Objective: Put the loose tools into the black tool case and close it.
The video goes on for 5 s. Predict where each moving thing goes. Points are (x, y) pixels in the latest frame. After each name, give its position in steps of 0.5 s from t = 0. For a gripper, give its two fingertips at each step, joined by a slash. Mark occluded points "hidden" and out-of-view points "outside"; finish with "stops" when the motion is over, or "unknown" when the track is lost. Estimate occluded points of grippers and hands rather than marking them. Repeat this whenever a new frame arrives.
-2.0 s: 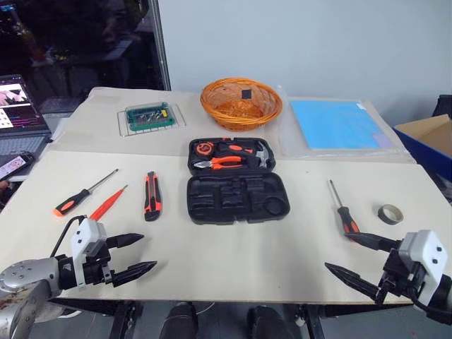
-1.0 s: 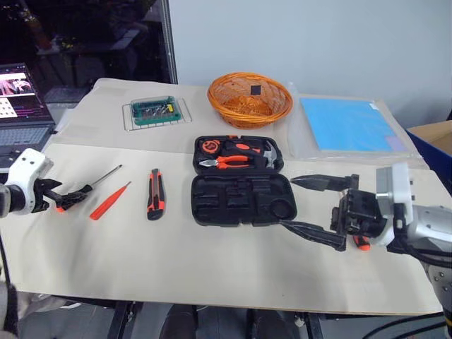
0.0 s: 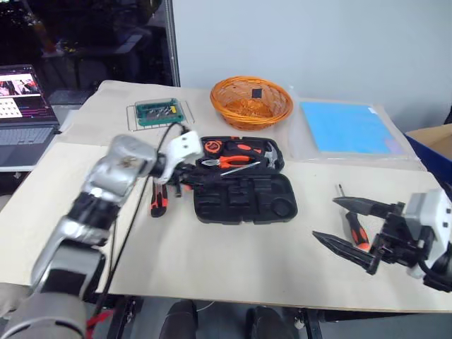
black and orange screwdriver: (216, 175) (230, 181) (228, 179) (227, 181) (226, 182) (226, 182) (222, 182) (222, 181) (227, 181) (226, 184) (222, 185)
black and orange screwdriver: (355, 221) (356, 221) (356, 221) (355, 221) (355, 221) (356, 222) (338, 186) (289, 174) (257, 187) (256, 191) (253, 193)
roll of black tape: hidden hidden (403, 222) hidden hidden hidden (393, 216) hidden hidden hidden (400, 220)
left gripper: (218, 174)/(219, 179) (229, 179)/(230, 184) (224, 157)/(227, 173) (230, 171)/(232, 180) (239, 183)/(243, 190) (243, 195)/(247, 221) (225, 193)/(235, 221) (195, 199)/(206, 225) (179, 201)/(191, 227) (179, 199)/(192, 226) (182, 198)/(195, 225)
right gripper: (333, 200)/(312, 232) (343, 201)/(319, 232) (340, 208)/(314, 239) (348, 201)/(319, 227) (365, 207)/(334, 223) (367, 224)/(350, 231) (353, 191)/(346, 198) (303, 173)/(300, 182) (270, 183)/(268, 190) (266, 178)/(266, 192) (256, 175)/(254, 179)

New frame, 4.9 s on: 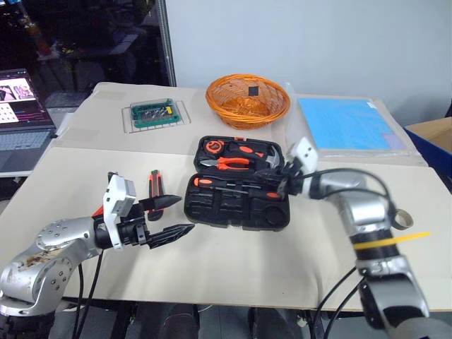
black and orange screwdriver: (222, 184) (224, 186) (226, 185) (228, 185) (232, 184) (228, 184) stops
black and orange screwdriver: (252, 193) (254, 194) (256, 194) (258, 194) (263, 195) (258, 194) stops
slim orange tester screwdriver: (109, 203) (112, 203) (122, 195) (132, 187) (160, 174) (219, 196) stops
orange and black utility knife: (155, 196) (158, 196) (160, 195) (162, 194) stops
roll of black tape: (400, 220) (400, 222) (403, 224) (405, 225) (411, 229) hidden hidden hidden hidden hidden hidden
black tool case: (238, 184) (240, 185) (242, 185) (245, 184) (249, 184) (244, 184) stops
left gripper: (182, 198)/(195, 225) (184, 198)/(197, 225) (169, 189)/(180, 208) (155, 180)/(162, 192) (163, 167)/(167, 174) (220, 189)/(221, 197) (225, 188)/(223, 202) (226, 181)/(226, 190) (221, 181)/(223, 185) (170, 174)/(187, 177) (158, 182)/(171, 184)
right gripper: (256, 172)/(254, 176) (255, 188)/(252, 191) (265, 189)/(257, 204) (276, 190)/(263, 216) (295, 193)/(275, 226) (335, 195)/(309, 226) (335, 192)/(307, 222) (333, 190)/(305, 220) (331, 188)/(304, 219) (323, 183)/(299, 214) (313, 183)/(297, 221)

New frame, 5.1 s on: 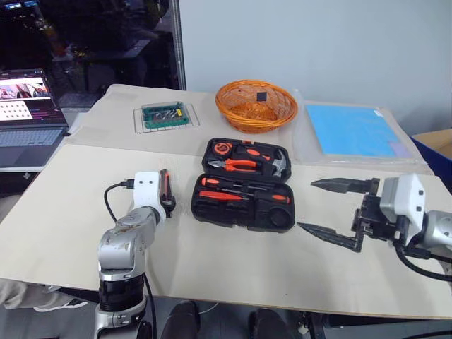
orange and black utility knife: (165, 194) (186, 170) (231, 206) (232, 211) (232, 214) (231, 215) (231, 216) (230, 215) (231, 215) (232, 215) (223, 215)
roll of black tape: hidden hidden (410, 228) (410, 228) (408, 226) (407, 226) (406, 226) (405, 226) (406, 226) (406, 225) (343, 190)
left gripper: (160, 185)/(170, 186) (179, 175)/(194, 179) (218, 196)/(219, 215) (224, 196)/(220, 216) (232, 191)/(228, 216) (231, 195)/(230, 211) (231, 199)/(232, 205) (240, 201)/(241, 215) (254, 195)/(255, 228) (262, 186)/(269, 218) (234, 192)/(241, 225)
right gripper: (311, 184)/(297, 223) (323, 194)/(310, 232) (365, 216)/(343, 251) (369, 213)/(346, 250) (366, 208)/(343, 245) (364, 207)/(341, 243) (362, 207)/(340, 241) (398, 209)/(368, 231) (414, 219)/(389, 229) (400, 218)/(391, 222) (339, 189)/(334, 196)

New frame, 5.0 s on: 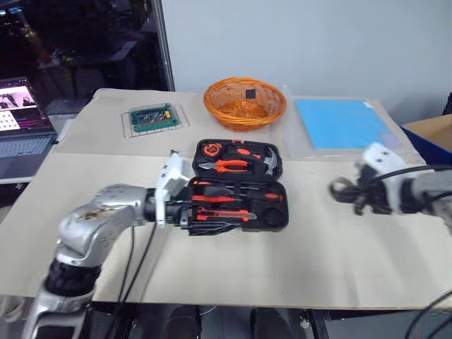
black and orange screwdriver: (221, 185) (231, 184) (231, 186) (232, 186) (231, 186) (231, 186) (233, 182) (228, 184) hidden hidden hidden
black and orange screwdriver: (251, 194) (262, 196) (262, 199) (263, 200) (262, 200) (262, 200) (264, 192) (258, 201) hidden hidden hidden
slim orange tester screwdriver: (214, 198) (223, 196) (223, 198) (223, 198) (223, 198) (223, 198) (226, 194) (219, 194) hidden hidden hidden
orange and black utility knife: (223, 215) (233, 214) (232, 216) (232, 216) (232, 216) (232, 216) (236, 210) (221, 212) hidden hidden hidden
roll of black tape: (343, 190) (284, 211) (282, 220) (281, 225) (281, 225) (281, 225) (287, 215) (270, 227) hidden hidden hidden
black tool case: (238, 186) (248, 185) (247, 187) (247, 188) (247, 188) (247, 188) (250, 176) (248, 179) (243, 209) (237, 205) (234, 182)
left gripper: (234, 192)/(241, 225) (201, 200)/(205, 235) (201, 199)/(207, 233) (194, 168)/(208, 183) (218, 155)/(220, 160) (218, 158)/(220, 163) (218, 150)/(220, 153) (206, 150)/(208, 153) (158, 182)/(164, 195) (184, 201)/(179, 232) (196, 195)/(197, 227)
right gripper: (339, 189)/(334, 196) (280, 210)/(277, 220) (280, 216)/(277, 228) (279, 180)/(258, 200) (286, 165)/(285, 169) (287, 163)/(286, 168) (290, 153)/(289, 157) (306, 174)/(304, 177) (319, 227)/(315, 236) (274, 241)/(271, 246) (271, 208)/(265, 215)

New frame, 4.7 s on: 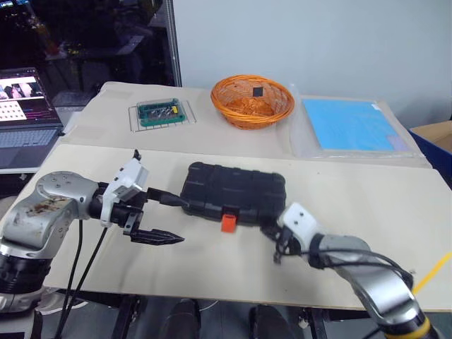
black tool case: (233, 194) (234, 175) (233, 166) (232, 165) (232, 165) (231, 165) (229, 165) (225, 164) (224, 165) stops
left gripper: (189, 205)/(185, 239) (200, 188)/(204, 218) (209, 179)/(217, 206) (212, 177)/(220, 202) (212, 176)/(220, 201) (213, 176)/(221, 201) (213, 177)/(222, 201) (212, 174)/(221, 198) (210, 175)/(220, 198) (209, 176)/(219, 199) (208, 178)/(218, 200)
right gripper: (262, 223)/(260, 228) (278, 198)/(268, 206) (270, 181)/(253, 194) (256, 179)/(241, 192) (251, 180)/(240, 190) (262, 180)/(245, 190) (253, 173)/(246, 183) (258, 173)/(244, 180) (253, 173)/(241, 178) (243, 172)/(238, 177) (239, 175)/(237, 180)

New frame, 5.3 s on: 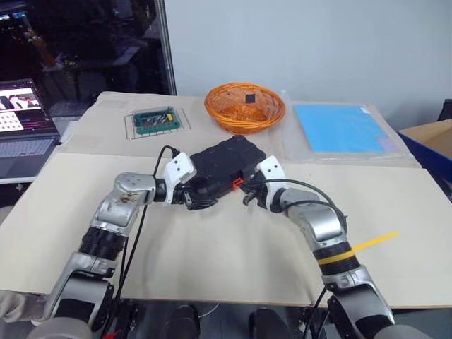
right gripper: (244, 181)/(239, 186) (254, 186)/(244, 192) (246, 180)/(229, 191) (241, 184)/(231, 190) (241, 181)/(229, 188) (241, 179)/(227, 186) (254, 179)/(242, 186) (244, 179)/(235, 186) (242, 175)/(236, 179) (238, 173)/(234, 177) (234, 171)/(232, 175)

